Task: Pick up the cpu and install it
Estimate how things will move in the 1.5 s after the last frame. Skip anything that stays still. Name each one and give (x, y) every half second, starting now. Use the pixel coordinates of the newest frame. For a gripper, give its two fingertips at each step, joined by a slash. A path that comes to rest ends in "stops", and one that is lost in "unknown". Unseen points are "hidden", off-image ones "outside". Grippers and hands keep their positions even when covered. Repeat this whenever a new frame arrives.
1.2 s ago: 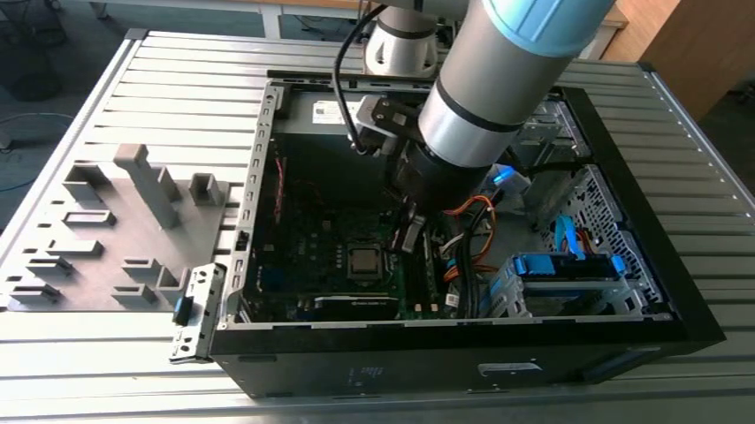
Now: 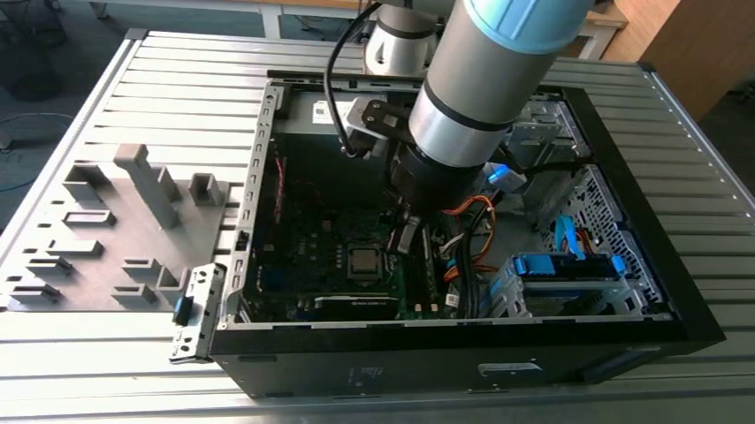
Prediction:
gripper: (393, 248)/(392, 249) (386, 248)/(386, 249) (377, 245)/(377, 246) (375, 243)/(375, 243)

